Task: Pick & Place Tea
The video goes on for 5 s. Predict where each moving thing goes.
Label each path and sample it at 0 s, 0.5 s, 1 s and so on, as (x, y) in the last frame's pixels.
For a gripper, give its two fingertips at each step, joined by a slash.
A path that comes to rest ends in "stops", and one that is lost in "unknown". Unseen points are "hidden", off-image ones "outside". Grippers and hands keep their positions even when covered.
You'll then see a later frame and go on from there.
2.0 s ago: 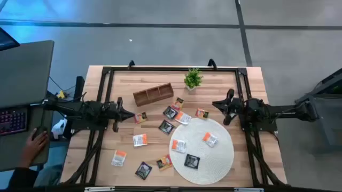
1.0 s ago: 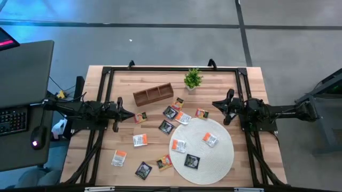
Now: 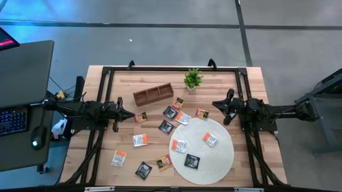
robot's left gripper: (135, 115)/(135, 115) (135, 115)/(135, 115) (135, 115)/(135, 115) (135, 115)/(135, 115) (135, 115)/(135, 115) (135, 115)/(135, 115) (135, 113)/(135, 113) (134, 105)/(134, 106) (130, 95)/(132, 99) stops
robot's right gripper: (212, 104)/(212, 103) (212, 104)/(212, 103) (212, 104)/(212, 103) (212, 104)/(212, 103) (212, 104)/(212, 103) (212, 104)/(212, 103) (212, 104)/(212, 103) (213, 102)/(213, 101) (210, 99)/(212, 96) (206, 109)/(210, 107) (204, 113)/(207, 111)

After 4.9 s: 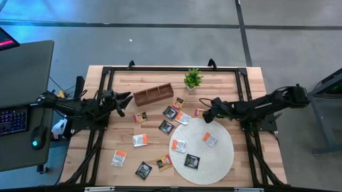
orange and yellow tea packet: (201, 114) (199, 114) (193, 114) (176, 92) hidden hidden hidden (166, 89) stops
robot's right gripper: (205, 113)/(209, 111) (203, 113)/(205, 112) (194, 109)/(194, 109) (171, 91)/(171, 91) (162, 88)/(162, 88) (161, 87)/(160, 86) (164, 91)/(163, 86) (178, 102)/(178, 99) (180, 102)/(181, 97) (181, 101)/(183, 97) (181, 101)/(181, 99)

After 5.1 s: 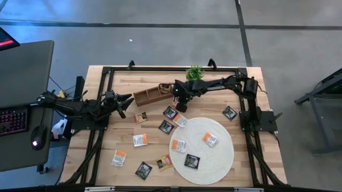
orange and yellow tea packet: (177, 104) (175, 105) hidden hidden hidden hidden (165, 88) stops
orange and yellow tea packet: (141, 117) (141, 117) (141, 117) (141, 117) (141, 117) (141, 117) (141, 117) (141, 117) (143, 118) (152, 105) (158, 92)
robot's left gripper: (132, 95)/(134, 98) (132, 95)/(134, 98) (132, 95)/(134, 99) (132, 96)/(134, 99) (133, 96)/(134, 100) (137, 103)/(139, 107) (139, 111)/(141, 115) (139, 114)/(142, 118) (142, 117)/(142, 117) (156, 105)/(156, 105) (159, 92)/(159, 92)
robot's right gripper: (181, 100)/(181, 100) (179, 102)/(179, 102) (164, 86)/(164, 86) (168, 84)/(168, 84) (167, 87)/(167, 86) (160, 93)/(160, 88) (178, 100)/(178, 95) (195, 104)/(195, 101) (179, 112)/(179, 109) (167, 107)/(168, 104) (164, 93)/(166, 91)

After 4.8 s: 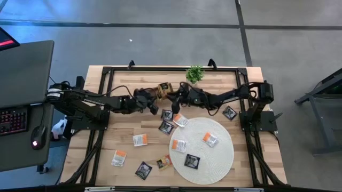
orange and yellow tea packet: (157, 93) (160, 91) (162, 89) stops
robot's left gripper: (157, 96)/(157, 96) (159, 91)/(159, 91) (160, 89)/(160, 89) (160, 90)/(160, 90) (161, 88)/(161, 89) (160, 90)/(160, 90) (160, 92)/(163, 94) (157, 88)/(160, 92) (156, 88)/(159, 92) (156, 88)/(159, 92) (159, 99)/(161, 104)
robot's right gripper: (165, 96)/(166, 94) (163, 93)/(163, 91) (163, 91)/(164, 89) (164, 87)/(166, 85) (164, 89)/(166, 87) (165, 88)/(165, 88) (168, 89)/(168, 89) (168, 88)/(168, 88) (166, 87)/(166, 87) (163, 87)/(164, 83) (170, 120)/(170, 116)

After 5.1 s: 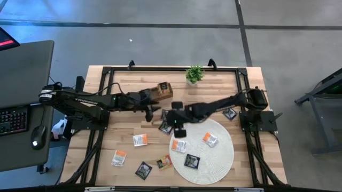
black tea packet: (167, 115) (167, 115) (167, 115) (167, 114) (157, 106) (146, 96) (142, 96) (141, 97) (141, 98) (139, 98) (137, 97)
robot's left gripper: (159, 104)/(161, 109) (160, 114)/(162, 117) (161, 115)/(164, 117) (162, 115)/(165, 117) (164, 115)/(164, 115) (141, 98)/(141, 98) (139, 95)/(139, 95) (135, 96)/(135, 96) (135, 94)/(135, 94) (133, 97)/(133, 97) (132, 92)/(132, 92)
robot's right gripper: (171, 124)/(171, 120) (172, 115)/(172, 114) (173, 114)/(173, 114) (172, 116)/(172, 116) (174, 116)/(174, 115) (176, 113)/(176, 112) (176, 115)/(176, 114) (168, 123)/(168, 118) (168, 119)/(167, 114) stops

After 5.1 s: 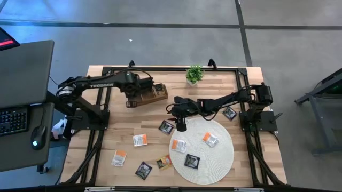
black tea packet: (166, 127) (166, 127) (166, 127) (166, 127) (166, 127) (166, 127) (165, 127) (164, 126) (162, 124) (162, 118) (160, 116)
robot's left gripper: (132, 93)/(132, 93) (130, 96)/(130, 96) (127, 95)/(127, 95) (128, 97)/(128, 97) (129, 94)/(128, 97) (133, 87)/(134, 92) (141, 86)/(143, 89) (147, 103)/(149, 105) (147, 106)/(149, 109) (147, 111)/(149, 113) (153, 114)/(155, 117)
robot's right gripper: (168, 120)/(167, 114) (168, 120)/(168, 114) (168, 120)/(168, 114) (168, 120)/(168, 114) (168, 120)/(168, 114) (169, 124)/(167, 118) (165, 127)/(163, 121) (165, 124)/(164, 119) (165, 121)/(165, 120) (163, 112)/(163, 112) (158, 111)/(158, 111)

